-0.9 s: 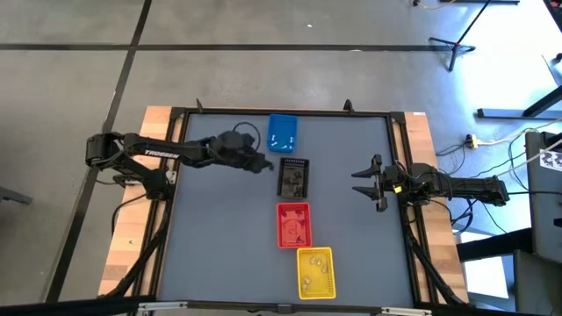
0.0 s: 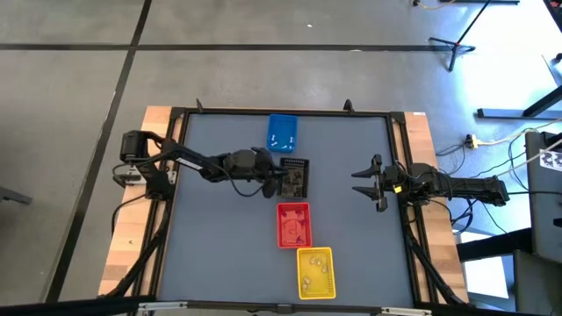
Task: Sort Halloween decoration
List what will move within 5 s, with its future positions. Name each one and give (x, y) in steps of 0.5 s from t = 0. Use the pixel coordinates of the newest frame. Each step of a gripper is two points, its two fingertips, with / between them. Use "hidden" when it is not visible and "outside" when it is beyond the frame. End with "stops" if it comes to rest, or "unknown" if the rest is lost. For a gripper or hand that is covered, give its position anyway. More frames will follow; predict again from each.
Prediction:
robot's left gripper: (288, 172)/(289, 173) (290, 167)/(292, 172) (287, 159)/(286, 161) (262, 164)/(262, 164) (239, 175)/(239, 175) (233, 175)/(233, 175) (221, 167)/(221, 167) (210, 167)/(210, 167) (220, 178)/(220, 178) (222, 173)/(222, 173) (222, 173)/(222, 173)

